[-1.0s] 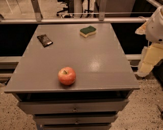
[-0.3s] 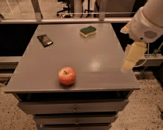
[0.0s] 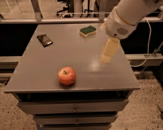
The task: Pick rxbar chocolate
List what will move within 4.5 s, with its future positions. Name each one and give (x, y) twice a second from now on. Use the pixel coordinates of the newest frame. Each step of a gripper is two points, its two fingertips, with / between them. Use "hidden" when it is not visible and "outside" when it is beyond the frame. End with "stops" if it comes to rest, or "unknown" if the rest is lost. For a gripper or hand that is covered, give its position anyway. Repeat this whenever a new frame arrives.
robot gripper: (104, 63)/(101, 28) (87, 59)/(87, 25) (78, 56)/(82, 22) (64, 46)/(72, 20) (53, 42)/(62, 22) (47, 43)/(57, 25) (42, 44)/(52, 28) (38, 44)/(49, 31) (40, 44)/(49, 34) (41, 43)/(47, 37)

